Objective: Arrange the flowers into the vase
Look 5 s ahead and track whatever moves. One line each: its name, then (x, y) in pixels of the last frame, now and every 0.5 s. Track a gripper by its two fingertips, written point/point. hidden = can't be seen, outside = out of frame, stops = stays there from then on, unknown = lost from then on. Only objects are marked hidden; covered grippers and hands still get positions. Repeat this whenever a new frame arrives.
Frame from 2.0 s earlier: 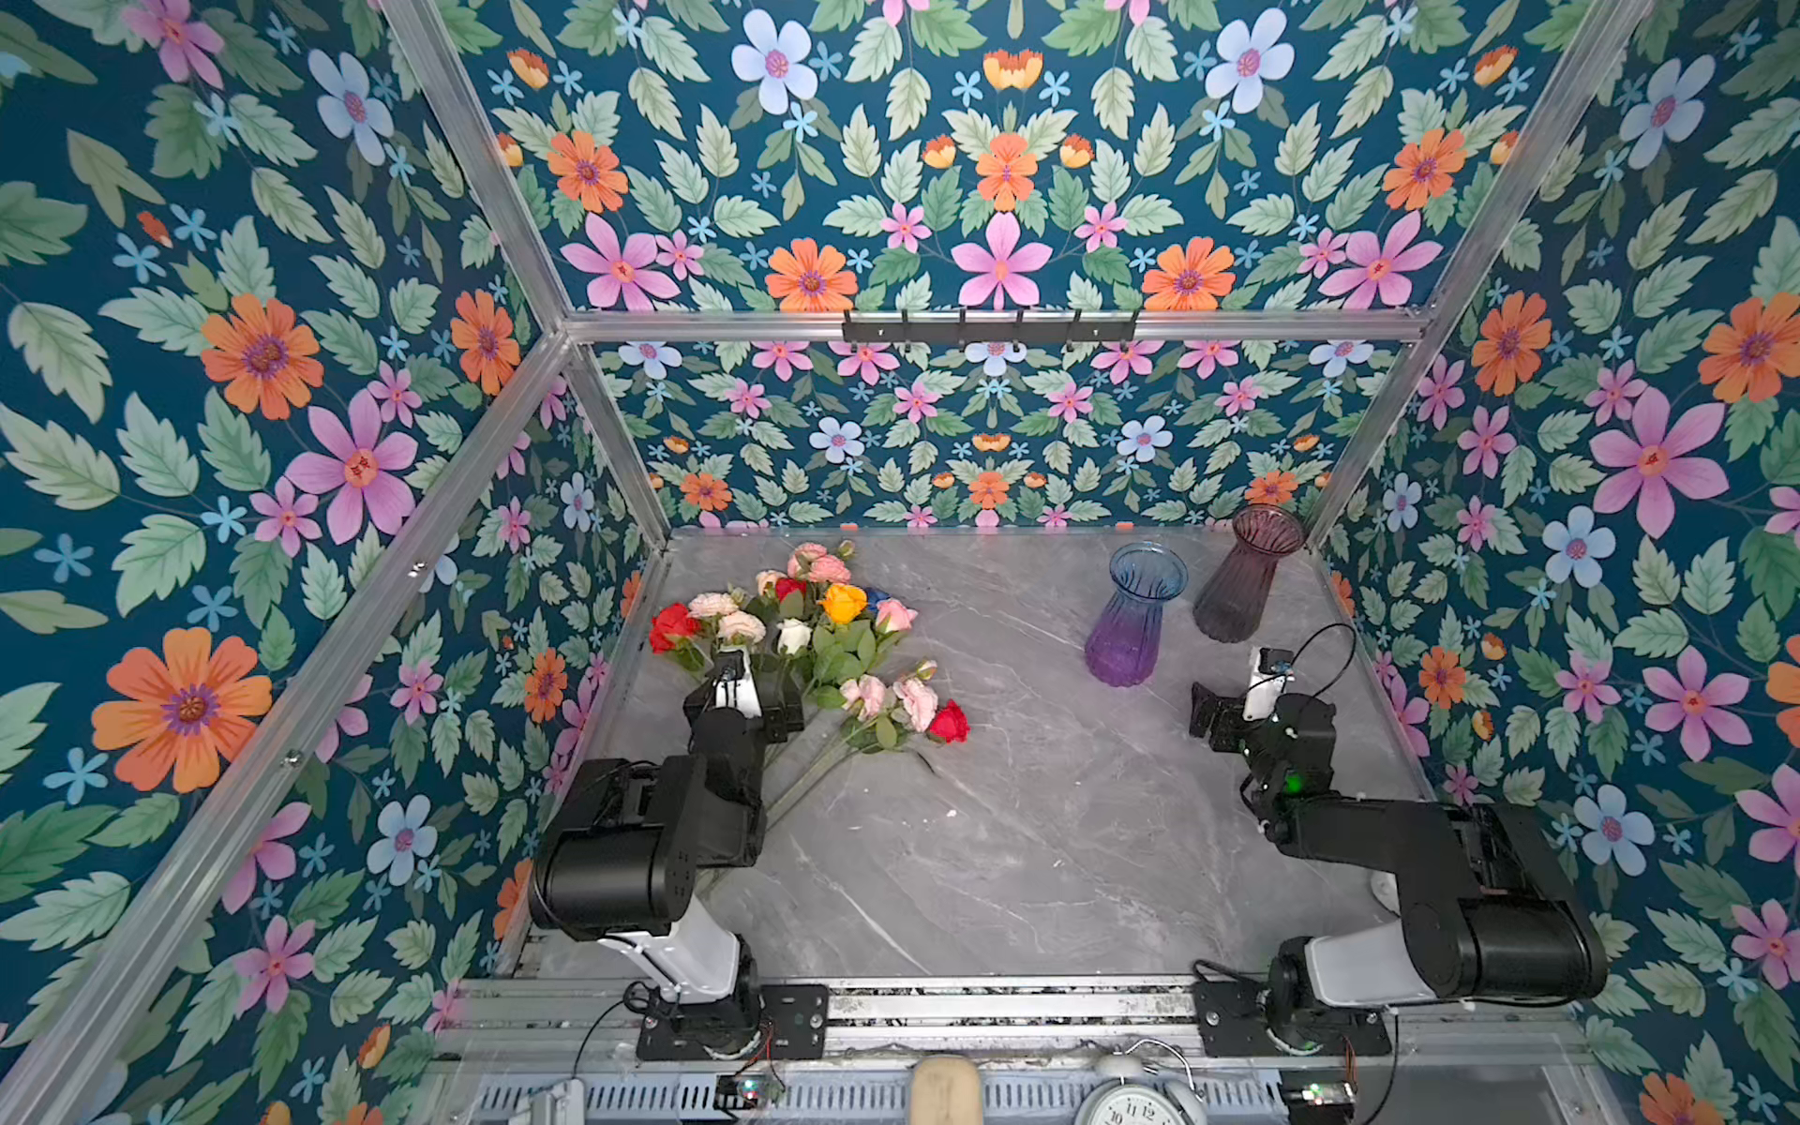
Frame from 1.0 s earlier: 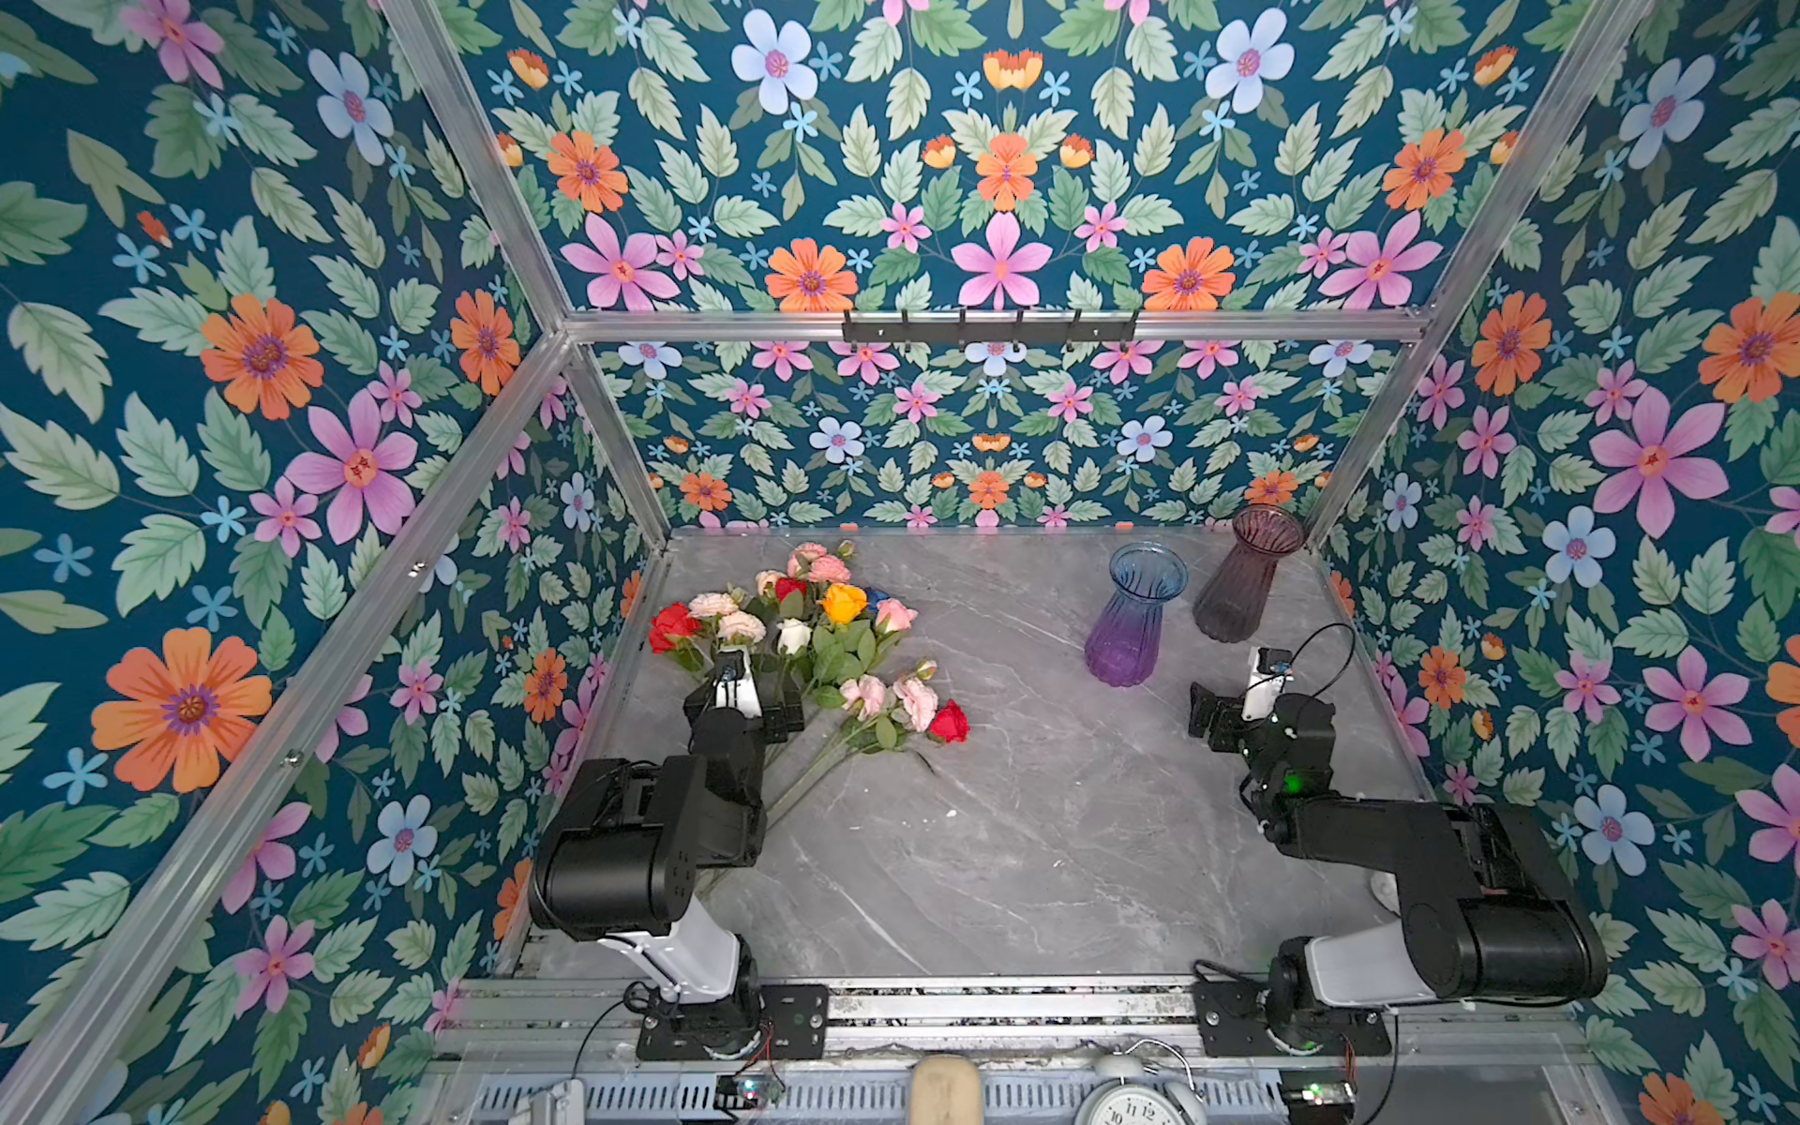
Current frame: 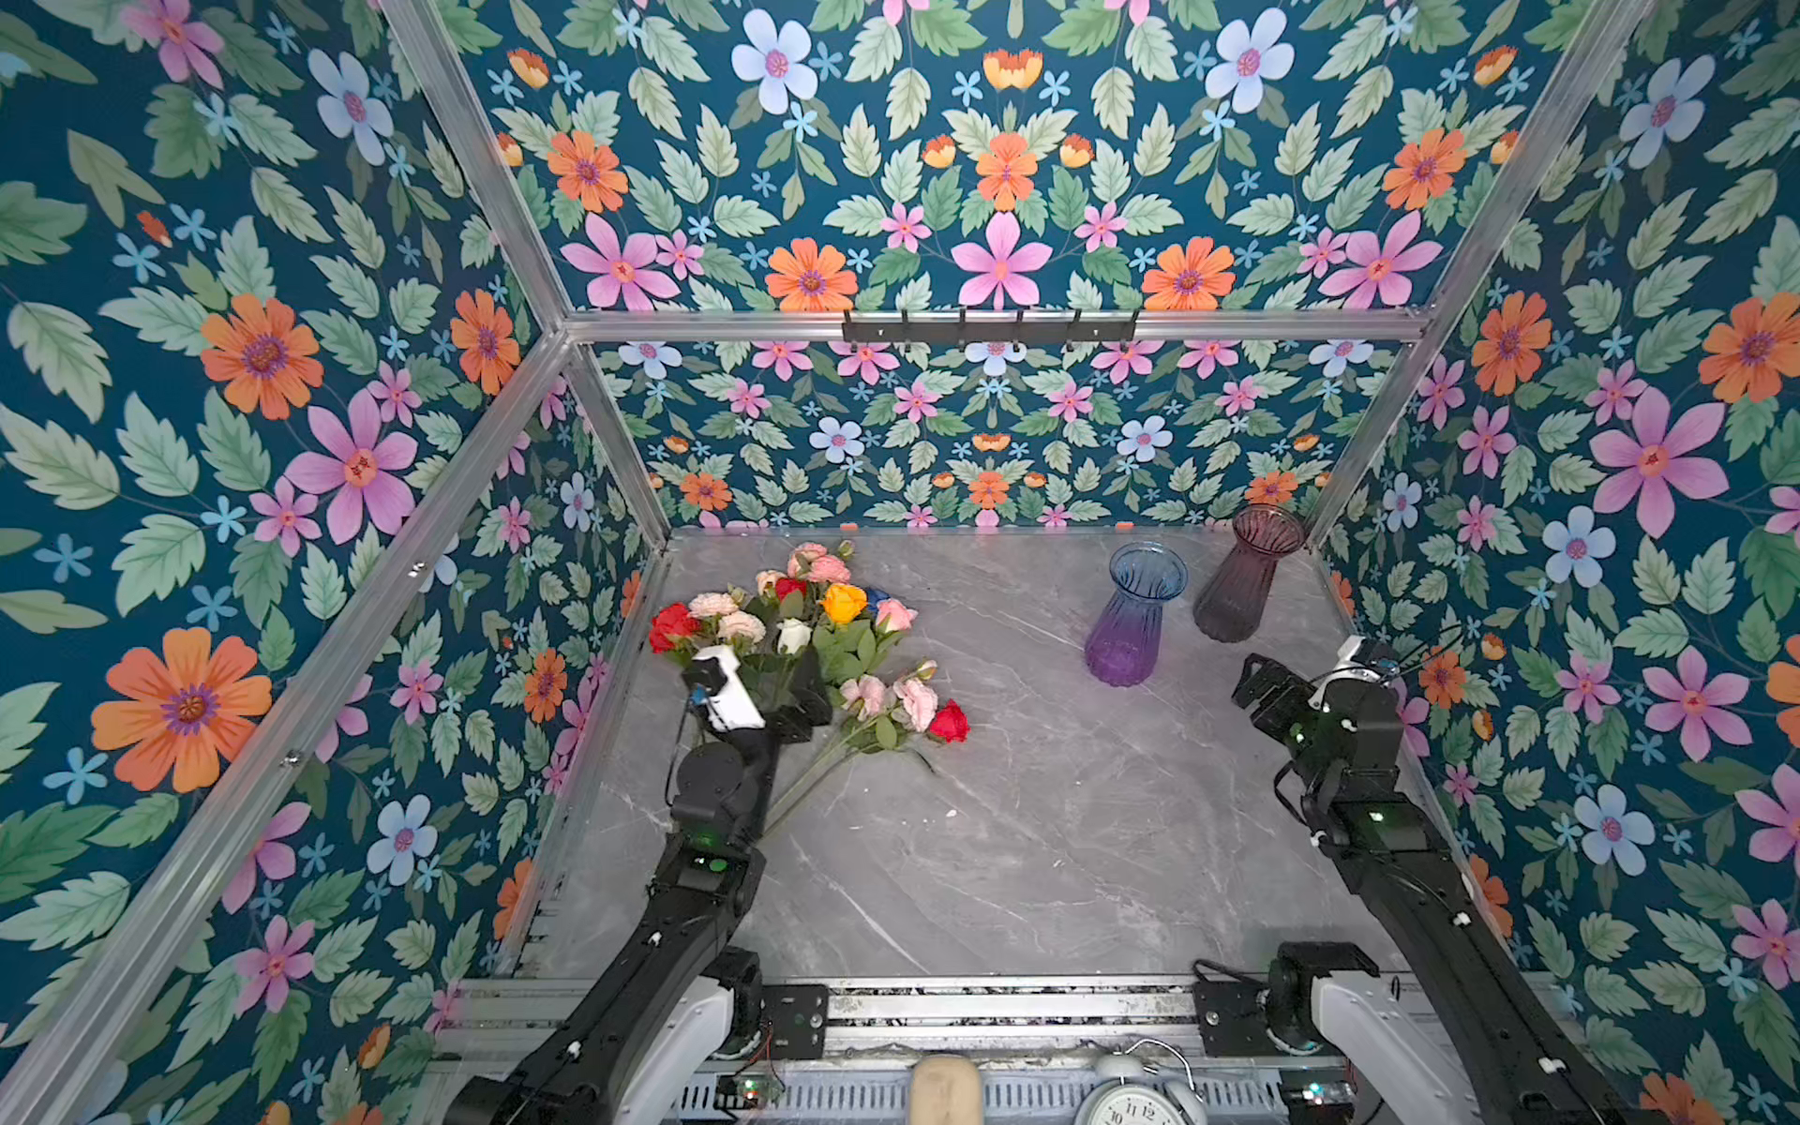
blue-purple glass vase: (1131, 619) (1131, 619) (1131, 619) (1131, 619) (1131, 619) (1128, 627) (1126, 636) (1077, 686) (1049, 802) (1038, 821) (1046, 802)
robot's left gripper: (742, 658)/(813, 649) (773, 724)/(840, 711) (788, 731)/(851, 723) stops
robot's right gripper: (1251, 659)/(1311, 697) (1161, 723)/(1222, 744) (1172, 571)/(1227, 598) (1173, 572)/(1213, 591) (1170, 579)/(1186, 586) (1165, 586)/(1171, 589) (1171, 603)/(1176, 606) (1119, 660)/(1125, 662) (1083, 765)/(1089, 766) (1066, 785)/(1072, 786) (1075, 771)/(1081, 771)

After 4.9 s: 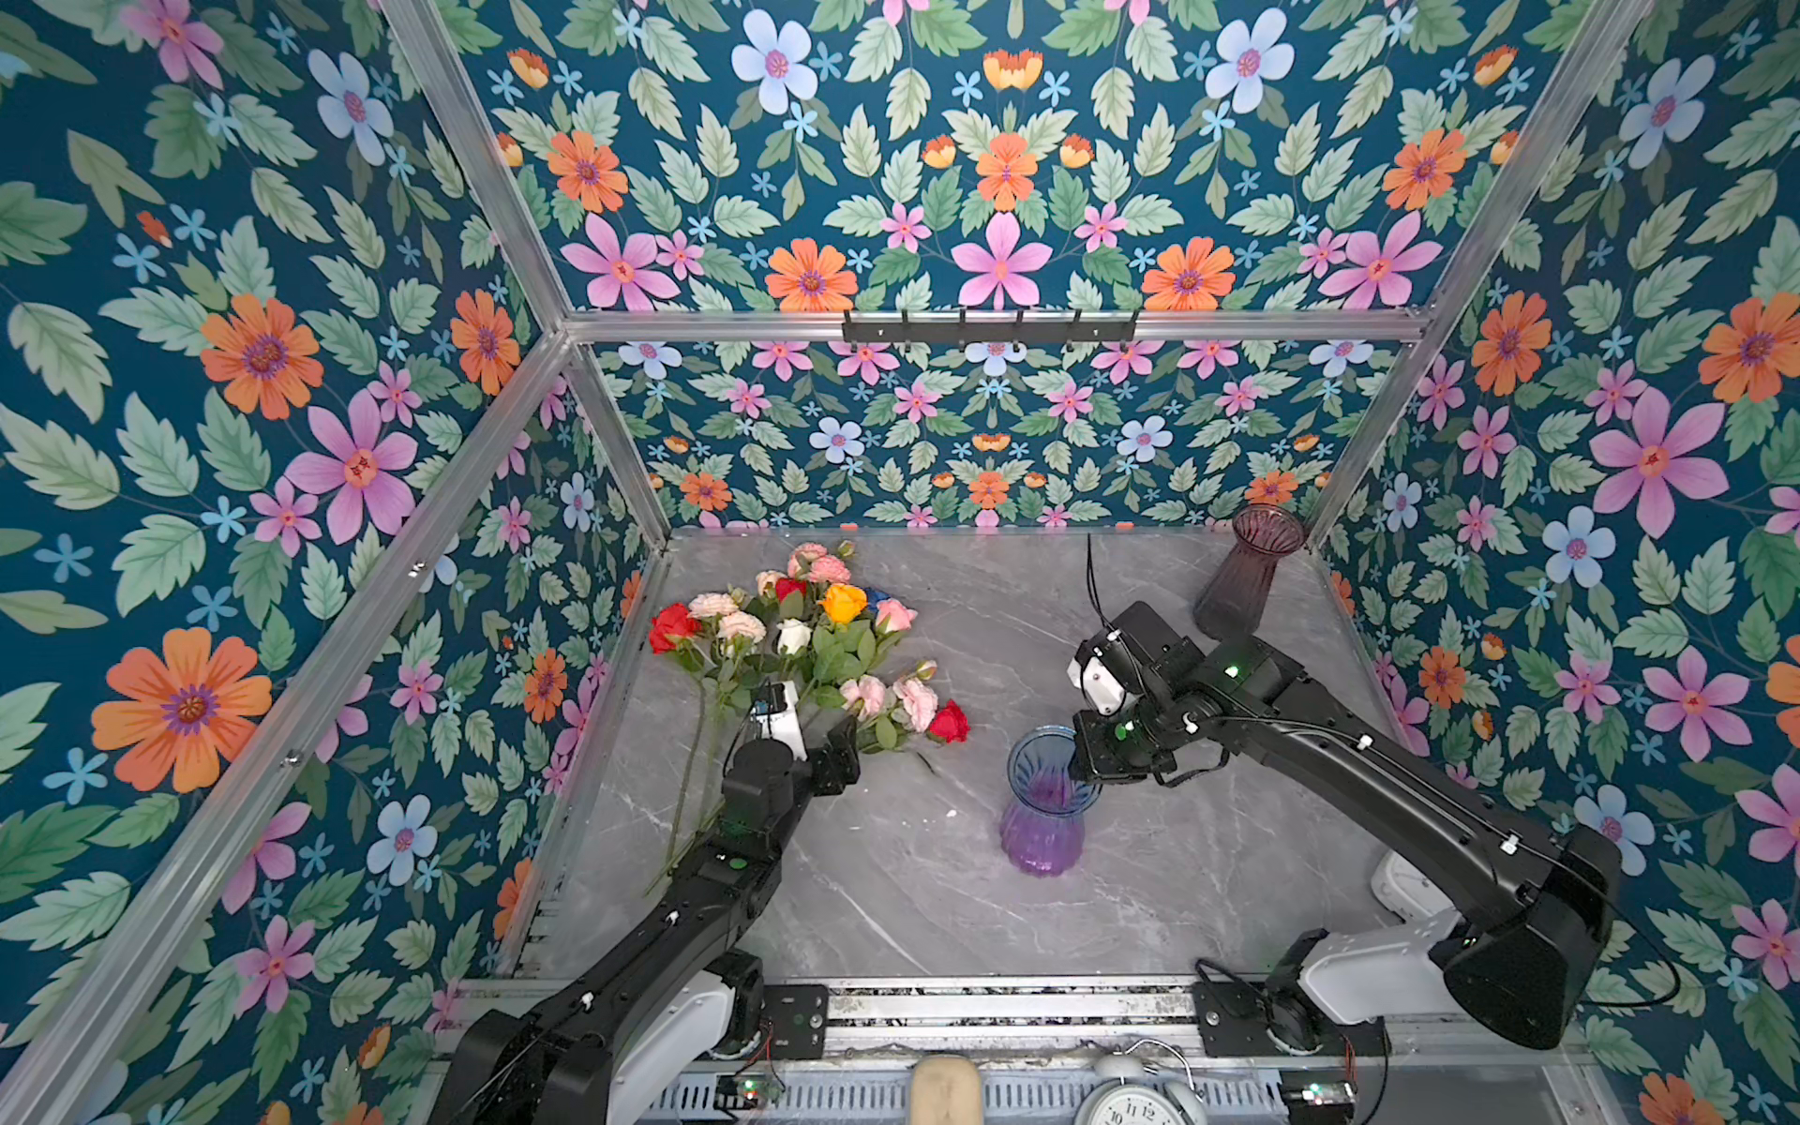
robot's left gripper: (798, 726)/(852, 721) (798, 725)/(852, 721) (798, 726)/(853, 721) (809, 725)/(852, 718) (825, 738)/(866, 731) (845, 733)/(865, 731) (881, 683)/(891, 683) (862, 683)/(890, 684) (830, 762)/(861, 762) (796, 770)/(824, 765) (820, 774)/(843, 767)
robot's right gripper: (1075, 772)/(1081, 771) (1075, 772)/(1081, 771) (1066, 764)/(1104, 761) (1122, 696)/(1167, 691) (1158, 720)/(1196, 724) (1150, 727)/(1185, 731) (1148, 733)/(1183, 738) (1151, 745)/(1186, 749) stops

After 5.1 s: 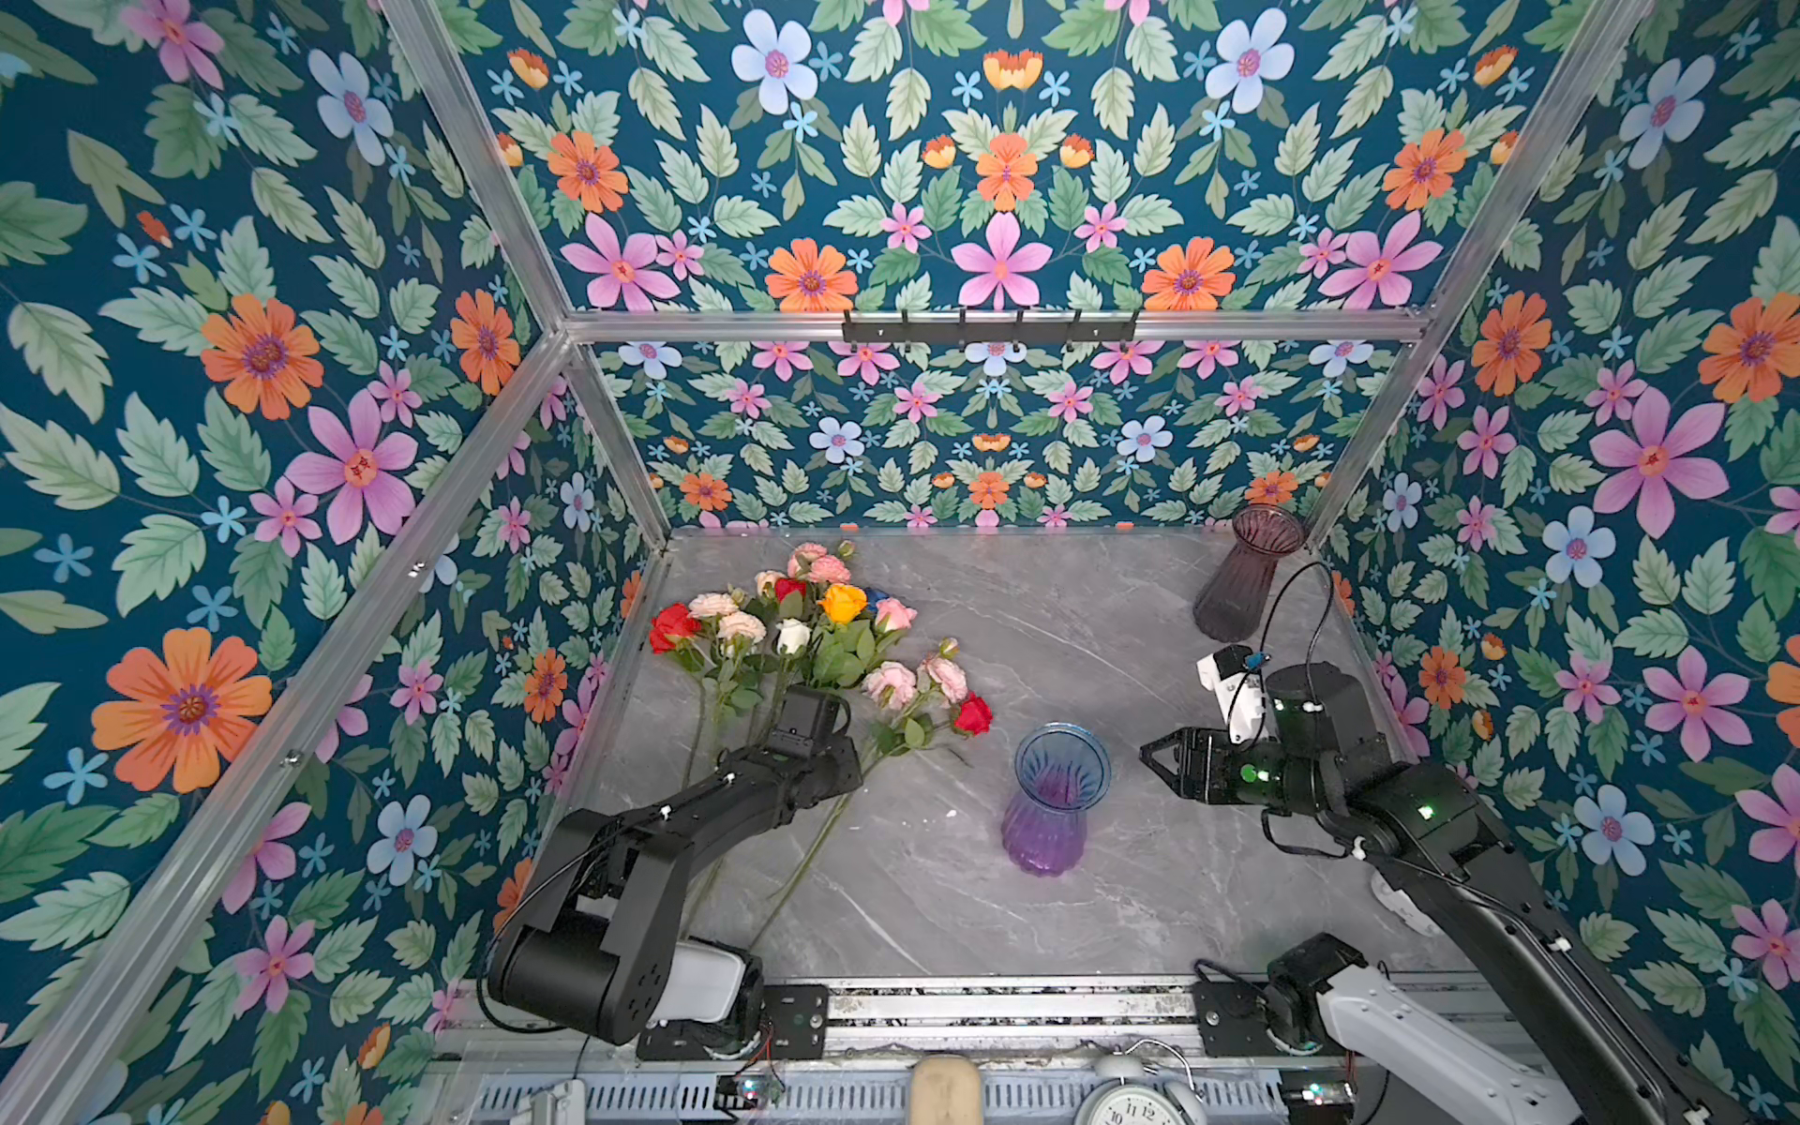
pale pink two-bloom flower: (866, 731) (874, 729) (864, 720) (862, 713) (874, 712) (946, 603) (1028, 528) (1079, 498) (1126, 517) (1130, 534) (1126, 539)
long-stemmed red rose: (877, 776) (884, 772) (915, 777) (939, 785) stops
robot's left gripper: (830, 773)/(853, 766) (851, 767)/(874, 761) (848, 788)/(864, 785) (861, 773)/(872, 771) (869, 759)/(872, 759) (919, 639)/(922, 640) (1010, 602)/(1013, 604) (1069, 598)/(1071, 600) (1107, 631)/(1108, 634) (1118, 643)/(1119, 646) (1034, 617)/(1073, 657)
robot's right gripper: (1143, 753)/(1177, 755) (1144, 753)/(1178, 755) (1141, 755)/(1175, 757) (1143, 753)/(1176, 756) (1142, 753)/(1176, 755) (1135, 713)/(1161, 706) (1089, 711)/(1100, 702) (1080, 710)/(1089, 698) (1078, 696)/(1085, 684) (1075, 687)/(1075, 686) (1083, 677)/(1085, 675)

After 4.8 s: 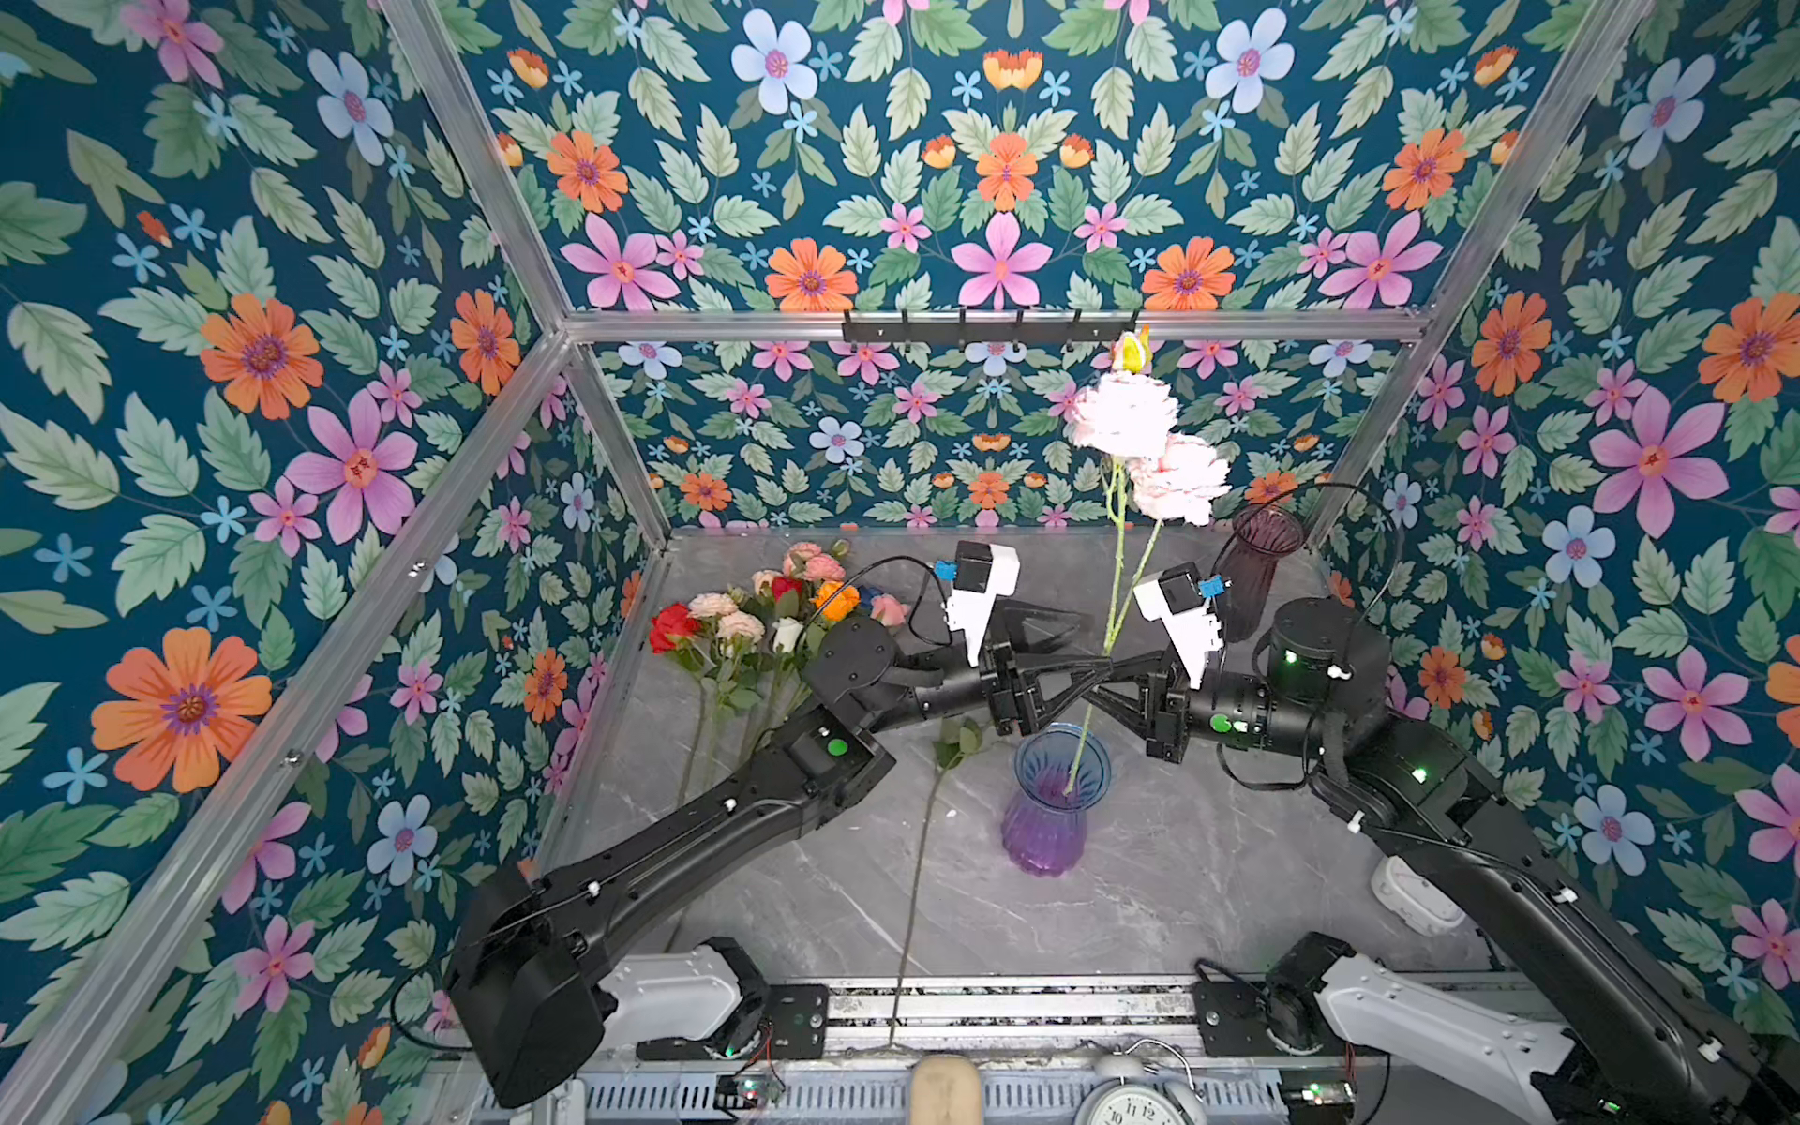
pale pink two-bloom flower: (1125, 532) (1128, 551) (1088, 602) (1062, 658) (1060, 679) stops
long-stemmed red rose: (948, 790) (948, 790) (948, 790) (948, 790) (948, 790) (948, 790) (950, 790) (955, 789) (959, 787) (916, 743) (855, 659)
robot's left gripper: (1089, 618)/(1109, 660) (926, 649)/(979, 668) (887, 671)/(943, 684) (885, 676)/(940, 690) (886, 676)/(941, 691) (883, 709)/(939, 713) (886, 796)/(929, 796) (919, 792)/(949, 794) (940, 781)/(942, 781) (910, 740)/(913, 740) (832, 674)/(835, 674)
robot's right gripper: (1077, 681)/(1079, 679) (1079, 683)/(1081, 680) (1061, 722)/(1063, 719) (1049, 758)/(1069, 731) (1074, 772)/(1102, 737) (1143, 781)/(1174, 746) (1179, 776)/(1222, 764) (1180, 777)/(1222, 771) (1189, 773)/(1231, 768) (1178, 775)/(1222, 765) (1144, 761)/(1188, 733)

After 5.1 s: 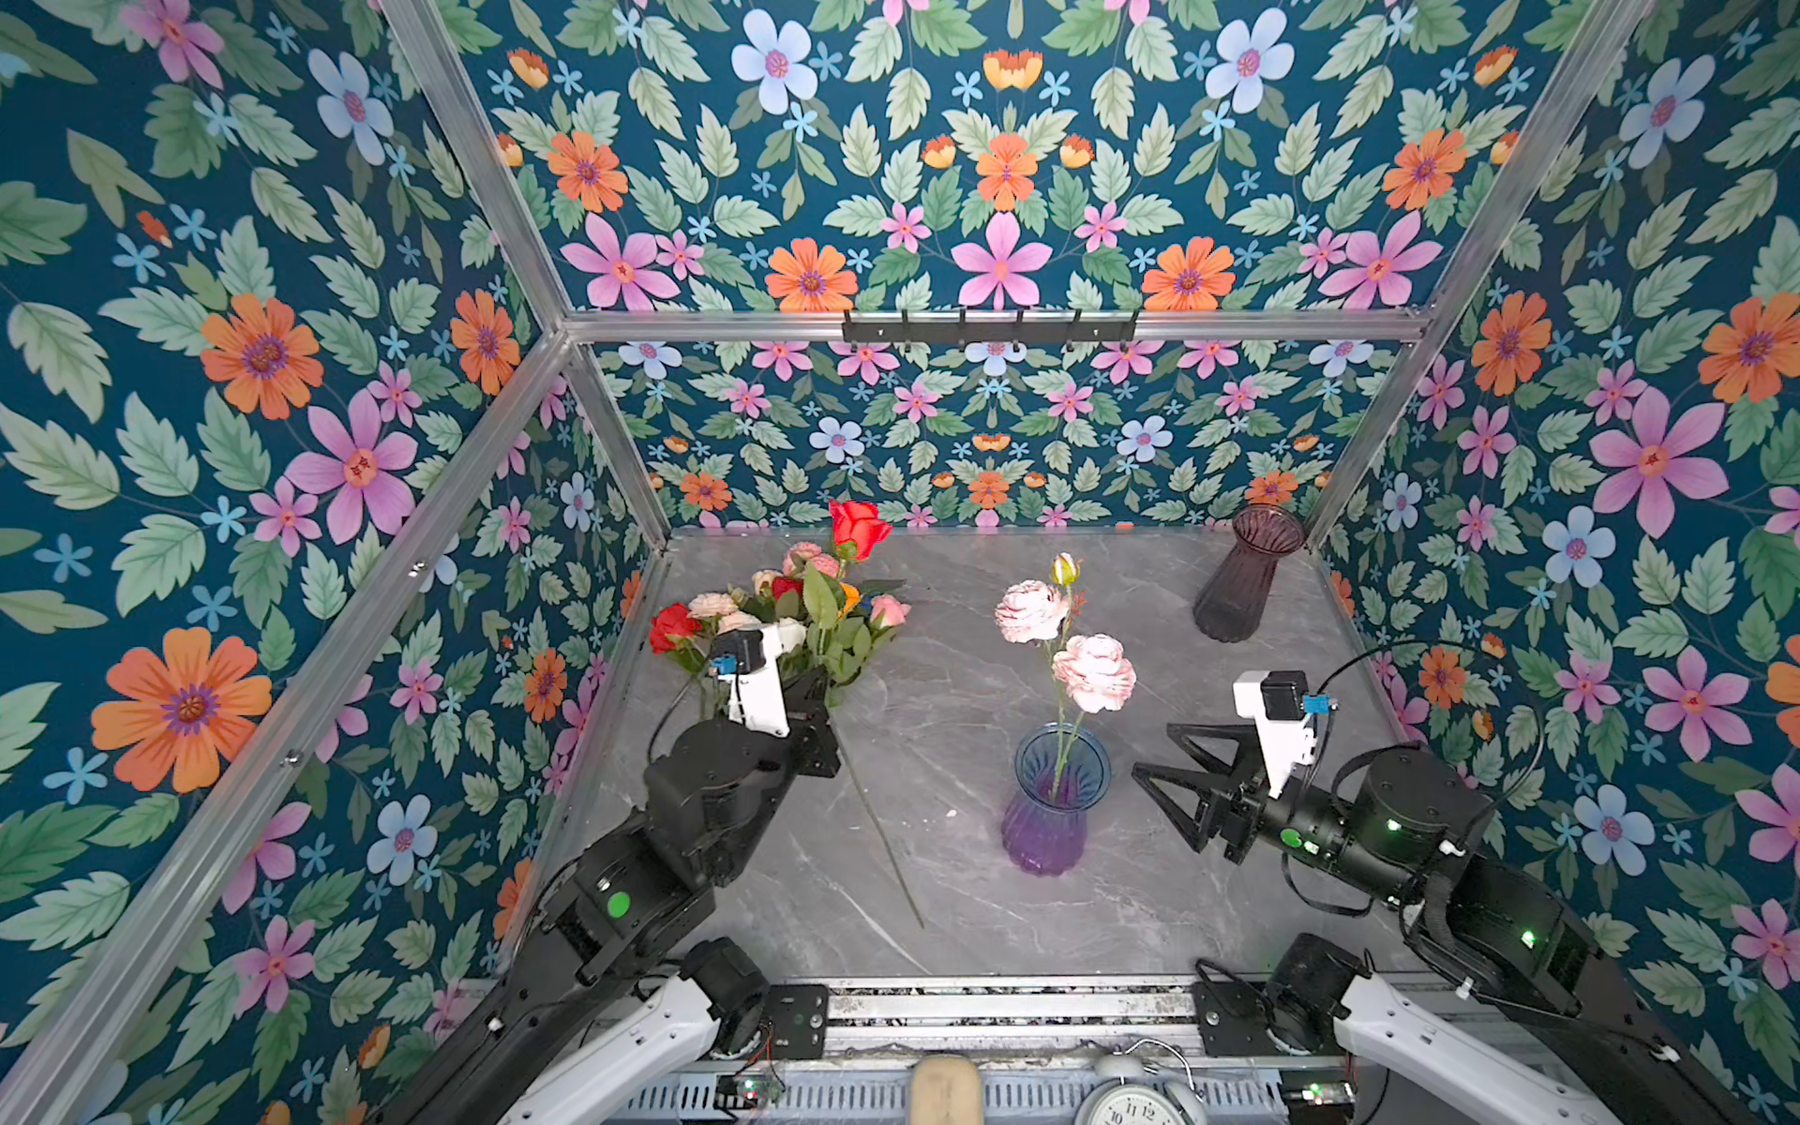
long-stemmed red rose: (841, 641) (888, 646) (938, 667) (932, 669) (929, 667) (1001, 633) (1136, 654) (1239, 647) (1169, 707) (1136, 704) (1088, 708)
robot's left gripper: (828, 671)/(831, 672) (882, 678)/(884, 679) (916, 698)/(918, 700) (913, 701)/(914, 703) (910, 699)/(912, 701) (895, 681)/(931, 724) (902, 687)/(939, 721) (910, 677)/(949, 708) stops
robot's right gripper: (1134, 769)/(1167, 733) (1014, 841)/(1016, 785) (924, 782)/(935, 757) (922, 774)/(926, 765) (916, 776)/(919, 768) (950, 750)/(951, 747) (1074, 703)/(1076, 700) (1098, 655)/(1101, 652) (1060, 695)/(1062, 692) (1067, 717)/(1070, 714) (1067, 731)/(1069, 729)

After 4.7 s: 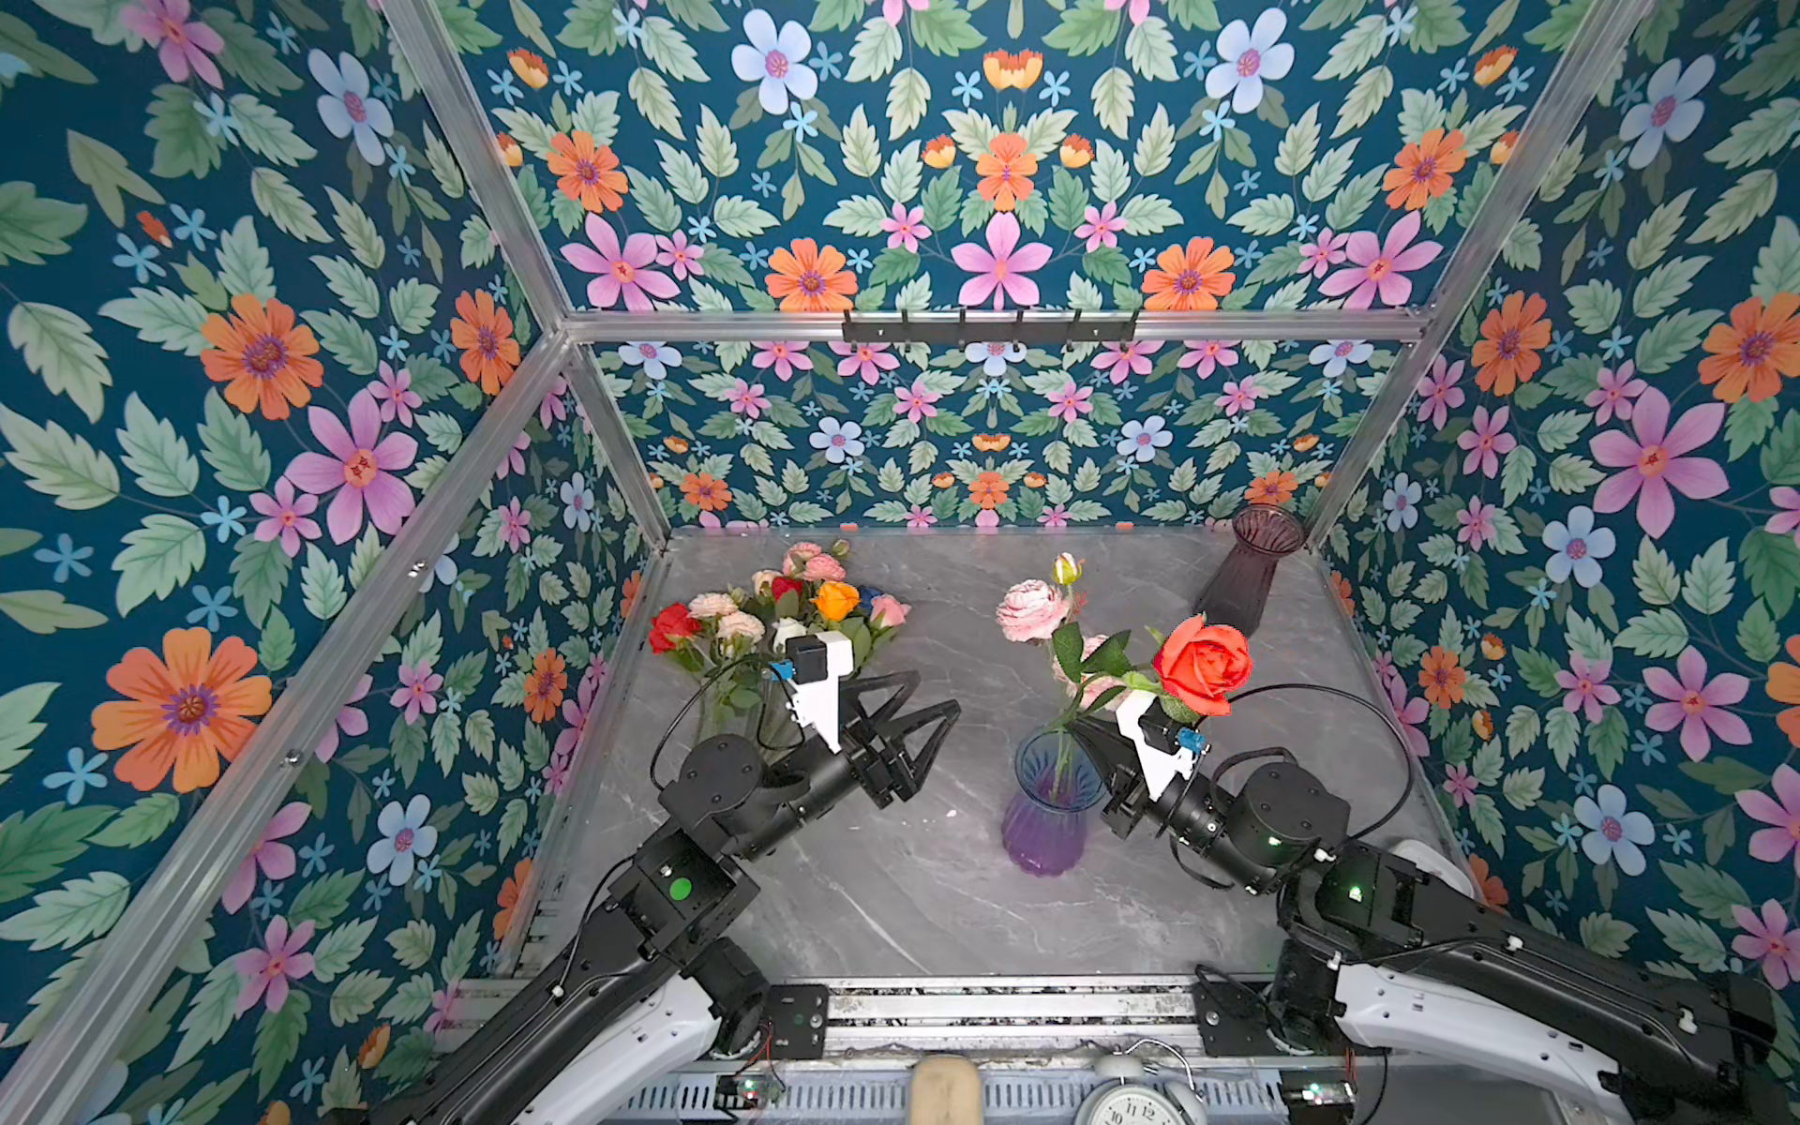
long-stemmed red rose: (1131, 695) (1059, 718) (987, 741) (944, 735) (940, 699) stops
bunch of mixed flowers: (782, 667) (782, 667) (782, 667) (782, 667) (782, 667) (782, 667) (782, 667) (789, 670) (812, 671) (835, 672) (842, 671)
dark red rose: (689, 703) (689, 703) (689, 703) (689, 703) (689, 703) (689, 703) (691, 703) (707, 703) (737, 700) (768, 697) (777, 697)
robot's left gripper: (921, 677)/(959, 707) (921, 678)/(959, 708) (918, 677)/(957, 707) (810, 651)/(876, 649) (770, 674)/(826, 655) (736, 742)/(795, 702) (685, 796)/(745, 751) (714, 779)/(762, 729) (815, 742)/(856, 699) (673, 725)/(725, 674) (642, 803)/(681, 741)
robot's right gripper: (1068, 720)/(1070, 717) (1057, 745)/(1082, 719) (1071, 754)/(1100, 723) (1094, 818)/(1110, 772) (1088, 822)/(1101, 785) (1089, 783)/(1112, 748) (1088, 786)/(1110, 746) (1107, 780)/(1129, 740) (1102, 774)/(1126, 734) (1109, 776)/(1133, 736) (1117, 776)/(1141, 736)

